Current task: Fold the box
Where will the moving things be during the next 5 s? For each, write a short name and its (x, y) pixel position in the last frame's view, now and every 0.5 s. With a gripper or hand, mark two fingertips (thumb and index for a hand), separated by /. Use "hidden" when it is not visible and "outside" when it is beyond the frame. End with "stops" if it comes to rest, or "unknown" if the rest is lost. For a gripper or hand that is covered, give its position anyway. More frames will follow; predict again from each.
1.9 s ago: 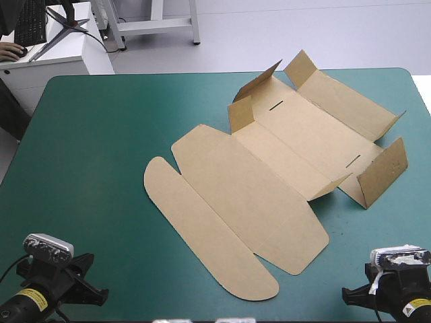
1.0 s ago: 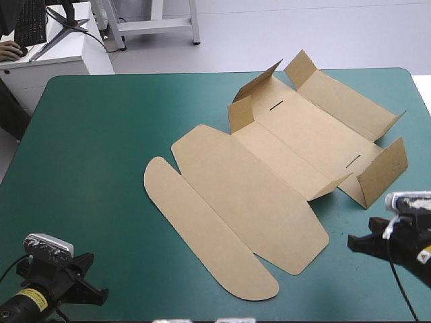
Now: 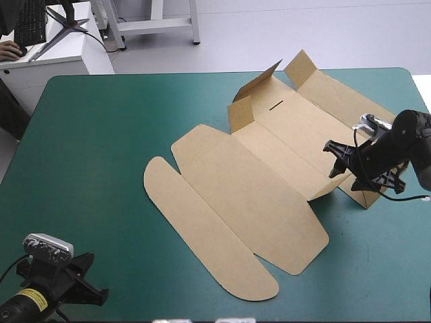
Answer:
brown cardboard box: (276, 172) (276, 172) (276, 172) (277, 177) (274, 176) (266, 184) (230, 202) (207, 220) (204, 218) stops
right gripper: (352, 189)/(331, 176) (342, 198)/(322, 184) (338, 199)/(325, 189) (332, 190)/(328, 188) (331, 182)/(326, 180) (310, 148)/(306, 147) (256, 140)/(253, 143) (216, 150)/(215, 154) (210, 148)/(210, 152) (218, 138)/(216, 148) (279, 102)/(271, 112)
human hand: (12, 43)/(23, 48) (11, 42)/(21, 46) (11, 42)/(22, 46) (12, 44)/(23, 48) (10, 44)/(20, 48) (12, 44)/(22, 47) (13, 43)/(24, 47) (13, 43)/(24, 46) (13, 43)/(24, 46) (13, 43)/(24, 46) (13, 34)/(22, 34)

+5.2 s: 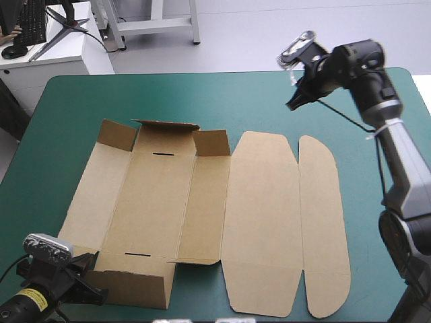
left gripper: (88, 256)/(92, 258) (88, 256)/(92, 258) (89, 256)/(93, 258) (95, 242)/(99, 244) (105, 183)/(108, 186) (97, 133)/(99, 137) (46, 156)/(47, 160) (49, 162)/(49, 176) (71, 188)/(77, 199) (89, 207)/(100, 213) (97, 213)/(103, 217)
right gripper: (312, 83)/(301, 92) (370, 116)/(370, 100) (369, 184)/(371, 169) (371, 229)/(373, 215) (367, 232)/(369, 218) (367, 229)/(369, 215) stops
human hand: (12, 29)/(20, 28) (13, 24)/(21, 20) (16, 20)/(26, 18) (9, 35)/(18, 37) (11, 42)/(22, 45) (11, 43)/(22, 47) (11, 44)/(22, 48) (11, 45)/(21, 49) (13, 32)/(23, 32) (14, 24)/(23, 22) (16, 24)/(26, 22)

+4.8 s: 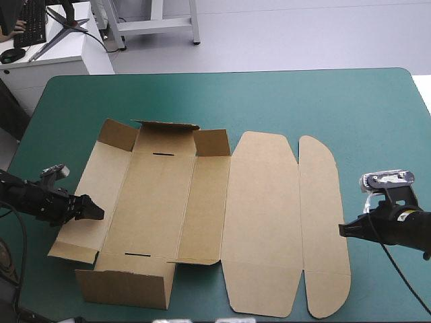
brown cardboard box: (205, 215) (206, 215) (205, 215) (215, 208) (230, 208) (245, 210) (252, 198) (255, 201) (262, 204) stops
left gripper: (95, 212)/(104, 216) (98, 215)/(103, 219) (98, 213)/(102, 217) (113, 166)/(117, 169) (149, 138)/(152, 142) (190, 117)/(191, 122) (213, 104)/(213, 109) (221, 113)/(222, 118) (227, 123)/(227, 129) stops
right gripper: (364, 230)/(366, 216) (364, 230)/(366, 216) (364, 230)/(366, 216) (364, 230)/(366, 216) (364, 230)/(366, 216) (364, 231)/(366, 217) (364, 231)/(366, 217) (360, 226)/(362, 213) (362, 190)/(364, 172) (354, 118)/(356, 106) (344, 93)/(346, 86)

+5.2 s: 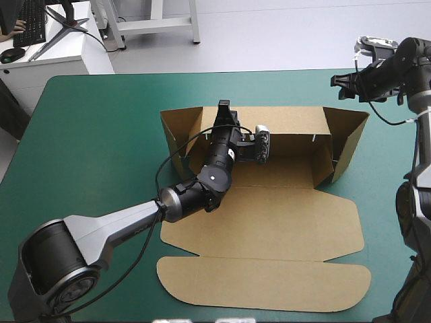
right gripper: (339, 98)/(341, 92) (338, 109)/(340, 103) (339, 136)/(339, 131) (338, 150)/(336, 146) (333, 155)/(331, 150) (329, 160)/(327, 155) (326, 162)/(324, 158) (326, 161)/(324, 157) (320, 164)/(318, 159) (308, 154)/(306, 149) (302, 150)/(300, 144)

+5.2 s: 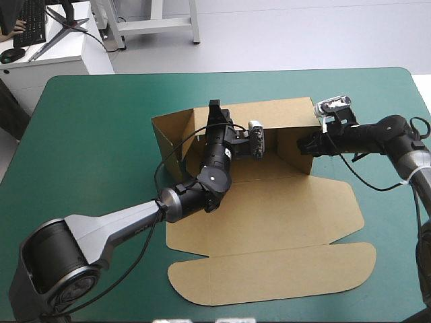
brown cardboard box: (259, 199) (259, 198) (259, 196) (264, 196) (265, 193) (262, 193) (257, 209) (252, 204) stops
left gripper: (222, 122)/(222, 128) (224, 118)/(223, 130) (228, 113)/(226, 133) (254, 118)/(250, 141) (248, 112)/(262, 128) (152, 90)/(196, 98) (32, 84)/(82, 97) (33, 109)/(70, 119) (41, 122)/(71, 131) (43, 126)/(73, 136) (44, 127)/(75, 138)
right gripper: (300, 149)/(298, 143) (300, 148)/(301, 140) (300, 148)/(305, 138) (301, 143)/(306, 137) (301, 135)/(306, 131) (307, 129)/(311, 126) (310, 139)/(314, 136) (293, 144)/(301, 140) (294, 116)/(303, 115) (289, 113)/(302, 111) (282, 128)/(296, 125)
human hand: (16, 24)/(26, 22) (16, 24)/(26, 22) (16, 24)/(26, 22) (16, 24)/(26, 22) (12, 29)/(21, 29) (8, 40)/(17, 42) (8, 43)/(17, 47) (8, 44)/(18, 48) (5, 45)/(15, 50) (6, 45)/(15, 49) (9, 44)/(18, 49)

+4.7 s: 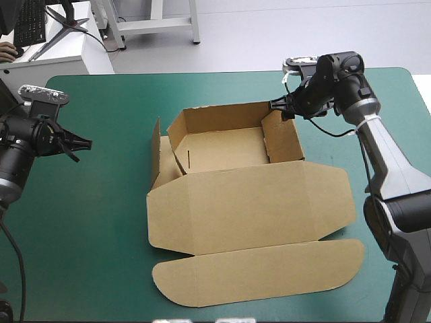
brown cardboard box: (251, 202) (251, 202) (251, 201) (254, 170) (256, 145) (254, 145) (241, 159) (229, 174) (216, 183) (203, 192) (190, 200)
left gripper: (43, 127)/(74, 138) (44, 128)/(75, 138) (51, 128)/(78, 139) (71, 129)/(80, 142) (88, 131)/(88, 141) (98, 131)/(101, 136) (113, 122)/(114, 127) (127, 114)/(127, 119) (133, 121)/(133, 126) (135, 133)/(137, 138) (138, 145)/(140, 149)
right gripper: (284, 120)/(300, 116) (282, 133)/(294, 130) (285, 136)/(292, 134) (306, 111)/(311, 110) (321, 92)/(326, 90) (319, 90)/(325, 89) (301, 101)/(306, 99) (282, 111)/(287, 109) (266, 117)/(271, 116) (250, 122)/(255, 121) (234, 127)/(239, 126)

